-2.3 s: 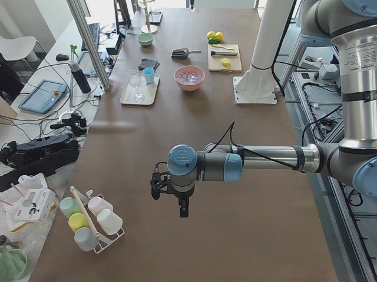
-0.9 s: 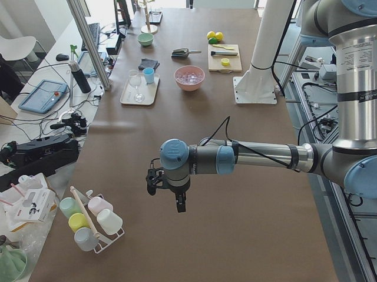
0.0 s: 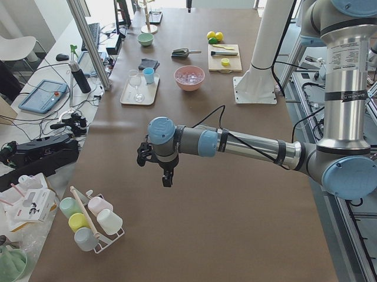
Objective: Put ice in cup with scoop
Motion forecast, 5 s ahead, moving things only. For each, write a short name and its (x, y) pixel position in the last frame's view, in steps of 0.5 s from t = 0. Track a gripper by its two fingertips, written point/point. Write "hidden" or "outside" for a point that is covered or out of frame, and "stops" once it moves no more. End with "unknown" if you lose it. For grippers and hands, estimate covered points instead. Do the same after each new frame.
metal scoop: (184, 53) (184, 53) (184, 53) (184, 53) (184, 53) (184, 53) (184, 53) (184, 53) (182, 49) (180, 41) (178, 33)
robot's left gripper: (170, 184)/(173, 164) (162, 170)/(170, 153) (163, 155)/(174, 141) (171, 142)/(184, 132) (178, 131)/(192, 124) (180, 125)/(195, 119) (192, 114)/(206, 110) (191, 108)/(206, 106) (192, 105)/(206, 103) (189, 101)/(203, 100) (186, 99)/(199, 97)
robot's right gripper: (190, 12)/(191, 7) (188, 22)/(190, 17) (190, 37)/(192, 31) (193, 50)/(195, 43) (196, 55)/(197, 48) (197, 58)/(199, 52) (198, 59)/(199, 55) (199, 58)/(199, 56) (198, 55)/(198, 54) (195, 42)/(195, 41) (187, 26)/(186, 25)

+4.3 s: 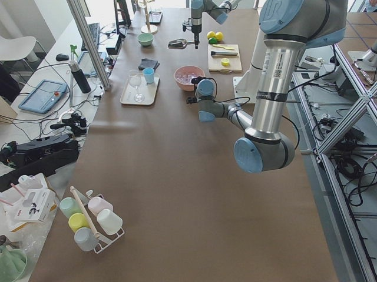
metal scoop: (181, 44) (179, 36) (177, 29) (177, 24) (183, 26) (189, 28) (191, 33) (192, 37) (191, 42) (189, 47) (189, 52)
robot's left gripper: (191, 103)/(205, 101) (188, 100)/(201, 98) (185, 97)/(198, 96) (185, 95)/(198, 94) (183, 93)/(196, 92) (183, 92)/(196, 91) (184, 93)/(197, 92) (185, 94)/(198, 94) (187, 98)/(200, 97) stops
robot's right gripper: (197, 49)/(197, 48) (190, 33)/(190, 32) (187, 23)/(186, 21) (190, 19)/(188, 18) (192, 14)/(189, 13) (195, 15)/(193, 15) (198, 17)/(195, 17) (196, 22)/(193, 22) (195, 27)/(193, 27) (195, 30)/(192, 30) (195, 34)/(193, 34)

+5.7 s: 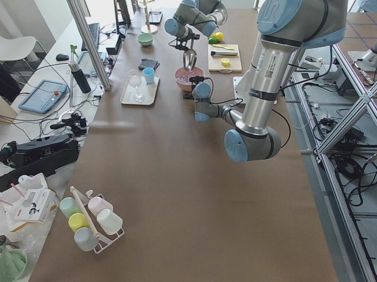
metal scoop: (190, 58) (192, 60) (194, 62) (194, 64) stops
robot's right gripper: (198, 38)/(195, 37) (201, 40)/(199, 40) (203, 42)/(201, 42) (202, 45)/(200, 45) (201, 49)/(198, 48) (201, 49)/(199, 49) (200, 52)/(197, 51) (199, 52)/(197, 52) (199, 54)/(196, 53) (198, 56)/(195, 56) (197, 59)/(195, 58)

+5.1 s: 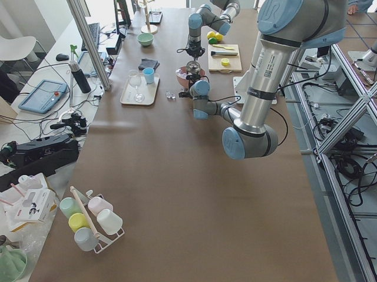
metal scoop: (193, 66) (195, 66) (196, 66) (198, 65) (198, 63) (199, 60) (190, 53) (182, 48) (175, 45) (168, 41) (166, 46)
robot's left gripper: (182, 96)/(195, 95) (182, 96)/(195, 95) (182, 96)/(195, 95) (182, 96)/(195, 95) (182, 96)/(194, 96) (182, 96)/(194, 96) (182, 97)/(194, 96) (179, 98)/(192, 97) (177, 101)/(190, 100) (173, 111)/(186, 109) (167, 135)/(181, 131)
robot's right gripper: (197, 59)/(194, 59) (197, 60)/(194, 60) (199, 61)/(196, 61) (201, 61)/(198, 61) (203, 60)/(200, 60) (203, 56)/(201, 56) (198, 49)/(196, 49) (192, 41)/(190, 41) (190, 39)/(189, 38) (188, 41)/(187, 40) (182, 46)/(182, 45)

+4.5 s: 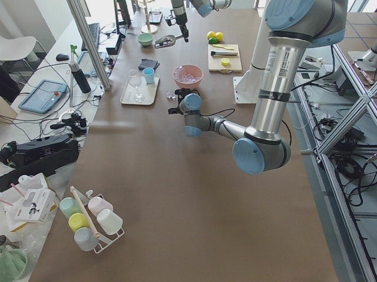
metal scoop: (168, 41) (166, 46) (164, 52) (163, 56) (164, 58) (165, 58) (166, 57) (166, 57) (168, 54) (173, 46) (178, 43)
robot's left gripper: (172, 112)/(186, 111) (167, 138)/(182, 134) (166, 165)/(180, 158) (164, 192)/(177, 180) (168, 206)/(179, 191) (171, 210)/(180, 195) (176, 214)/(184, 196) (182, 209)/(184, 190) (180, 191)/(180, 172) (179, 195)/(180, 175) (184, 207)/(183, 185)
robot's right gripper: (188, 41)/(187, 40) (182, 46)/(181, 45) (179, 51)/(179, 50) (182, 54)/(182, 53) (184, 54)/(184, 53) (185, 54)/(185, 53) (186, 53)/(186, 52) (185, 52)/(185, 51) (187, 50)/(188, 49) (195, 42)/(195, 41) (199, 40)/(198, 39)

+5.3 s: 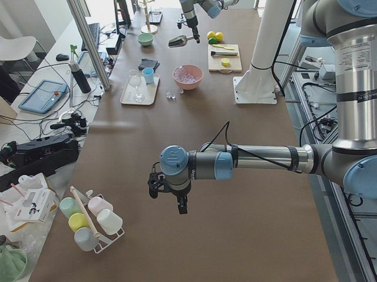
metal scoop: (181, 41) (182, 45) (183, 49) (184, 51) (184, 52) stops
robot's right gripper: (199, 43)/(199, 41) (199, 49)/(199, 48) (200, 55)/(200, 53) (200, 56)/(201, 55) (201, 56)/(201, 55) (200, 58)/(200, 57) (200, 58)/(200, 57) (200, 59)/(200, 55) (200, 58)/(200, 54) (198, 54)/(198, 49) (196, 43)/(195, 38)

